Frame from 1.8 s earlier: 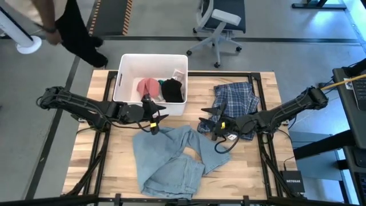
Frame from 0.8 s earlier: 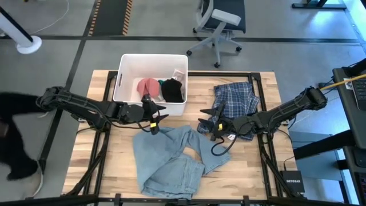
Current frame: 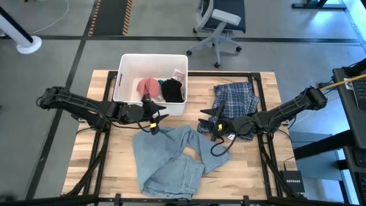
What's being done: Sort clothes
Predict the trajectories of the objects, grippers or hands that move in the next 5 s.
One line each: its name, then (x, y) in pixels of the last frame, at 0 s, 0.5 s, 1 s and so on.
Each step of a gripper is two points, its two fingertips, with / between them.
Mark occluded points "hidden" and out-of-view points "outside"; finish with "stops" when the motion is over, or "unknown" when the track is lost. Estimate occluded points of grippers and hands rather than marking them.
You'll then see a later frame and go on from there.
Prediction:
light blue jeans: (174, 161) (174, 161) (174, 161) (174, 161) (174, 161) (174, 161) (174, 161) (172, 162) (170, 164) (167, 149) (163, 124)
robot's left gripper: (167, 108)/(169, 114) (165, 118)/(166, 125) (147, 149)/(147, 156) (133, 158)/(134, 163) (128, 159)/(130, 164) (132, 161)/(134, 166) (140, 159)/(142, 164) (151, 158)/(153, 163) (165, 155)/(167, 160) (170, 155)/(171, 161) (170, 135)/(170, 142)
robot's right gripper: (199, 119)/(200, 111) (199, 120)/(201, 111) (199, 120)/(201, 111) (194, 132)/(194, 123) (197, 153)/(194, 145) (212, 153)/(210, 145) (202, 152)/(201, 144) (188, 152)/(187, 145) (174, 156)/(172, 148) (170, 156)/(168, 147) (167, 138)/(165, 128)

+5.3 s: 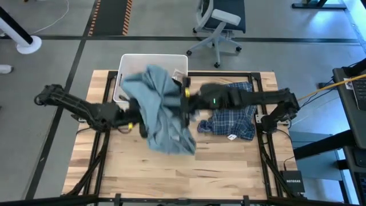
light blue jeans: (161, 109) (152, 70) (156, 73) (154, 78) (154, 81) (154, 85) stops
robot's left gripper: (164, 106)/(165, 113) (151, 67)/(156, 72) (138, 61)/(143, 65) (138, 69)/(143, 74) (134, 62)/(140, 66) (143, 77)/(148, 80) (147, 78)/(151, 82) (145, 86)/(148, 91) stops
robot's right gripper: (163, 107)/(163, 96) (162, 64)/(165, 53) (171, 57)/(173, 48) (180, 59)/(181, 50) (203, 73)/(203, 63) (209, 83)/(208, 72) (210, 91)/(209, 81) (220, 121)/(218, 112) (225, 144)/(222, 136) (221, 141)/(218, 135) (222, 130)/(220, 124)

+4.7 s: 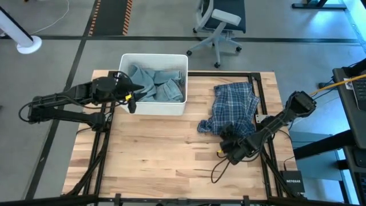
blue plaid garment: (232, 112) (230, 107) (223, 110) (213, 117) (202, 124) (202, 125) (201, 126) (201, 126) (201, 126) (201, 129) (201, 134)
robot's left gripper: (144, 86)/(147, 92) (144, 86)/(147, 92) (144, 86)/(147, 92) (144, 86)/(147, 92) (151, 90)/(153, 96) (177, 111)/(177, 118) (180, 103)/(181, 110) (178, 99)/(180, 106) (178, 100)/(180, 106) (185, 99)/(186, 106) (194, 99)/(195, 106)
robot's right gripper: (220, 135)/(219, 129) (220, 122)/(220, 118) (219, 104)/(219, 104) (225, 66)/(225, 66) (216, 65)/(216, 64) (212, 68)/(212, 67) (211, 69)/(211, 69) (211, 69)/(211, 68) (211, 69)/(211, 68) (208, 72)/(208, 72) (191, 89)/(191, 89)

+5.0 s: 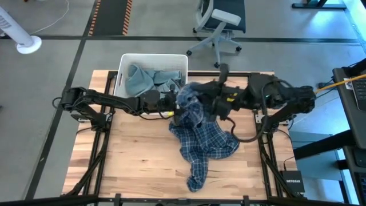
blue plaid garment: (201, 134) (199, 134) (192, 121) (171, 111) (162, 106) (157, 104) (154, 102) (154, 103) stops
robot's left gripper: (194, 99)/(195, 106) (195, 109)/(195, 110) (174, 79)/(174, 79) (138, 44)/(138, 44) (120, 12)/(120, 12) (148, 45)/(148, 46) (145, 50)/(148, 55) (143, 39)/(147, 42) (150, 75)/(153, 79) (146, 64)/(150, 68) (129, 101)/(131, 105)
robot's right gripper: (191, 89)/(191, 89) (173, 94)/(173, 93) (212, 65)/(214, 60) (225, 73)/(227, 67) (227, 69)/(228, 63) (224, 72)/(225, 67) (224, 74)/(224, 68) (224, 74)/(224, 68) (222, 76)/(222, 71) (221, 76)/(222, 71) (220, 85)/(220, 80)

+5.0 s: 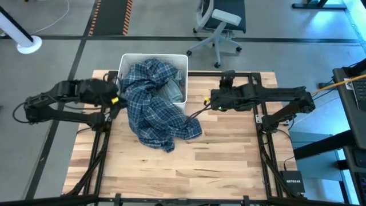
blue plaid garment: (156, 105) (156, 105) (156, 105) (156, 105) (154, 104) (152, 102) (152, 99) (151, 87) (151, 77) (154, 78) (150, 78)
robot's left gripper: (129, 101)/(131, 105) (128, 122)/(129, 126) (127, 128)/(129, 132) (130, 133)/(131, 136) (146, 133)/(148, 136) (160, 130)/(161, 134) (171, 124)/(172, 128) (160, 79)/(162, 83) (151, 70)/(154, 73) (145, 78)/(147, 82) (136, 91)/(138, 94)
robot's right gripper: (220, 85)/(220, 80) (216, 99)/(216, 95) (203, 116)/(203, 111) (200, 121)/(200, 116) (187, 128)/(186, 123) (173, 132)/(172, 128) (162, 134)/(160, 129) (157, 85)/(158, 78) (172, 70)/(172, 65) (179, 64)/(179, 57) (185, 65)/(185, 59)

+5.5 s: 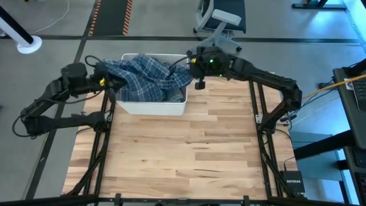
light blue jeans: (154, 85) (150, 86) stops
blue plaid garment: (145, 77) (146, 81) stops
robot's left gripper: (131, 77)/(132, 80) (143, 82)/(145, 85) (147, 80)/(149, 84) (127, 92)/(129, 95) (142, 90)/(144, 92) (150, 83)/(153, 85) (153, 89)/(155, 90) (138, 76)/(139, 80) (137, 76)/(140, 79) (132, 86)/(135, 91) (149, 80)/(145, 87)
robot's right gripper: (187, 70)/(187, 64) (171, 80)/(171, 74) (161, 78)/(161, 72) (161, 76)/(161, 70) (169, 70)/(169, 64) (178, 73)/(177, 67) (179, 74)/(179, 68) (188, 73)/(188, 67) (196, 71)/(196, 65) (200, 74)/(199, 67) (199, 73)/(199, 67)

